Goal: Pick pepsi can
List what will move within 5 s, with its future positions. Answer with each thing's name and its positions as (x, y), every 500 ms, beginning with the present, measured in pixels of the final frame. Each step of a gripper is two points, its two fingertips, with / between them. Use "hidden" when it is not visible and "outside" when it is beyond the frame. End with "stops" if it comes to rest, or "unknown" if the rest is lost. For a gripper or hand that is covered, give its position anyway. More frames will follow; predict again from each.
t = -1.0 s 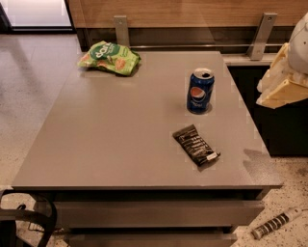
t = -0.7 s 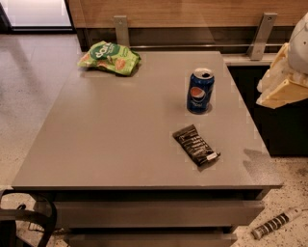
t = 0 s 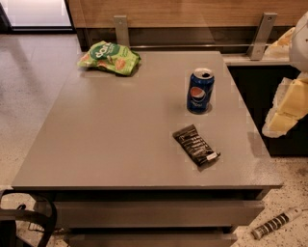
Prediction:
white gripper with yellow fingers: (269, 133)/(266, 52) (272, 137)/(268, 45) (269, 133)/(269, 43) (253, 120)/(263, 40) (234, 123)/(252, 54) (216, 125)/(243, 65) (205, 118)/(237, 62) (201, 114)/(233, 66) (191, 110)/(223, 71) (186, 108)/(213, 76) (182, 99)/(202, 81)

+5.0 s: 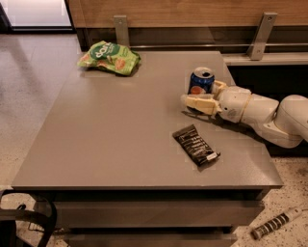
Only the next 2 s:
blue Pepsi can: (200, 90) (199, 89) (198, 88) (203, 74) (208, 60)
white gripper with yellow fingers: (182, 99)/(202, 81) (182, 97)/(199, 81) (183, 96)/(196, 81) (186, 82)/(202, 66) (190, 69)/(207, 51)

